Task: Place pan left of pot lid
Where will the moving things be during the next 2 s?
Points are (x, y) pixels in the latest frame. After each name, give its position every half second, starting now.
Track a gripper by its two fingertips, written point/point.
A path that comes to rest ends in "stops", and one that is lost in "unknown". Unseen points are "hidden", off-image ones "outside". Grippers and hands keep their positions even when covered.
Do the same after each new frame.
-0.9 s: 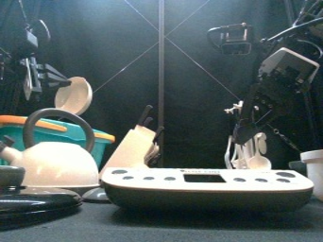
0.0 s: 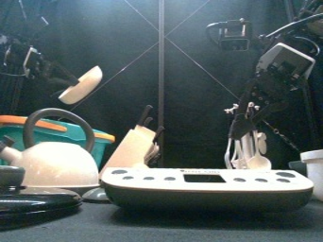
small cream pan: (80, 86) (37, 74) (7, 68) (1, 70) hidden
left gripper: (79, 81)/(75, 87) (26, 62)/(23, 68) outside outside outside

